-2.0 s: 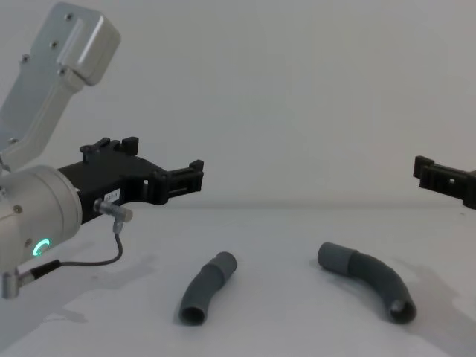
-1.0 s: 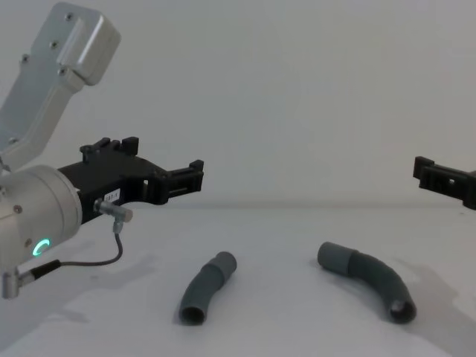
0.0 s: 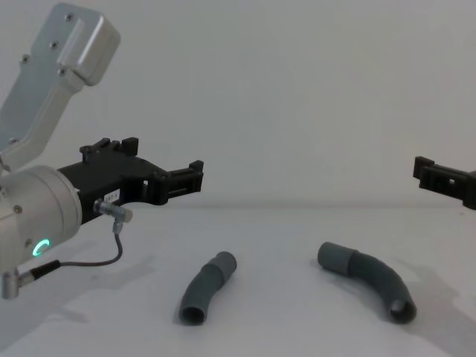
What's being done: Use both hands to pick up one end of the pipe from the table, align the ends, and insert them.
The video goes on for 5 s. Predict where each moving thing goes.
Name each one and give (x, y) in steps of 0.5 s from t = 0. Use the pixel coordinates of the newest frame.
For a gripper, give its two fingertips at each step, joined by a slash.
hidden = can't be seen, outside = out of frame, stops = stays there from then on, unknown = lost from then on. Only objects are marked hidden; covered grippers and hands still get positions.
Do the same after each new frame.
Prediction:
left gripper: (197, 170)/(131, 147) (198, 170)/(131, 147) (202, 182)/(137, 158) (209, 200)/(146, 175) (214, 213)/(153, 188) (218, 228)/(158, 203) (224, 242)/(165, 219) (228, 257)/(170, 234) (231, 267)/(174, 244) (233, 273)/(180, 251) (227, 273)/(190, 257)

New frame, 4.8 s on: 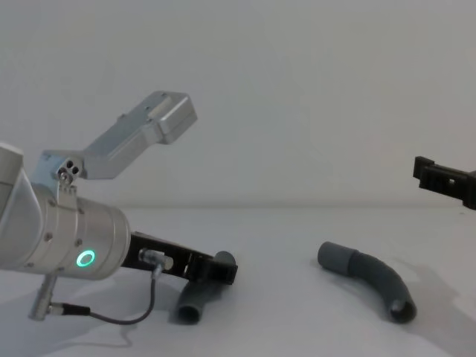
gray hose with white connector: (206, 284) (195, 277) (195, 277) (195, 277) (195, 277) (195, 277) (195, 277) (195, 277) (195, 277) (195, 277) (201, 249)
curved gray hose with socket: (371, 276) (371, 276) (371, 276) (371, 276) (371, 276) (371, 276) (371, 276) (371, 276) (370, 276) (370, 276) (367, 246)
left gripper: (231, 274)/(182, 253) (219, 271)/(201, 264) (219, 271)/(201, 264) (219, 271)/(201, 264) (219, 271)/(201, 264) (219, 271)/(201, 264) (219, 271)/(201, 264) (219, 271)/(201, 264) (219, 271)/(201, 264) (219, 271)/(201, 264) (227, 244)/(207, 234)
right gripper: (421, 167)/(475, 147) (421, 167)/(475, 147) (404, 191)/(464, 172) (386, 221)/(450, 202) (368, 264)/(425, 240) (356, 270)/(411, 250) (349, 279)/(402, 262) (353, 281)/(396, 266) (359, 281)/(390, 269) (366, 281)/(384, 272) (362, 251)/(387, 242)

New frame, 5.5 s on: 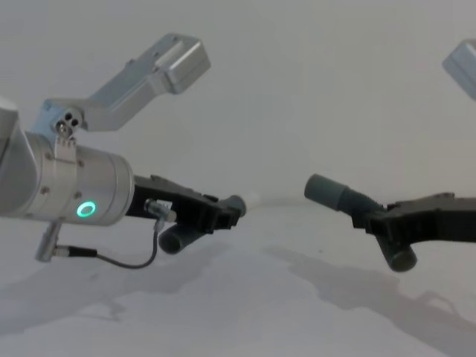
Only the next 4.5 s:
gray hose with white connector: (207, 221) (213, 208) (199, 202) (195, 197) (204, 196) (211, 198) (217, 202) (223, 202) (222, 206) (220, 210)
curved gray hose with socket: (364, 216) (363, 206) (368, 208) (373, 211) (374, 214) (374, 214) (371, 211) (368, 210) (366, 210) (364, 211)
left gripper: (234, 216)/(213, 205) (245, 205)/(226, 189) (233, 202)/(216, 184) (228, 198)/(214, 178) (237, 197)/(223, 177) (244, 199)/(230, 178) (249, 203)/(236, 182) (255, 201)/(242, 180) (256, 203)/(242, 182) (256, 205)/(242, 184)
right gripper: (358, 221)/(390, 213) (357, 213)/(391, 199) (364, 215)/(396, 196) (369, 217)/(400, 198) (370, 220)/(401, 200) (369, 221)/(400, 200) (365, 217)/(396, 197) (360, 214)/(391, 196) (357, 216)/(388, 196) (356, 217)/(386, 196)

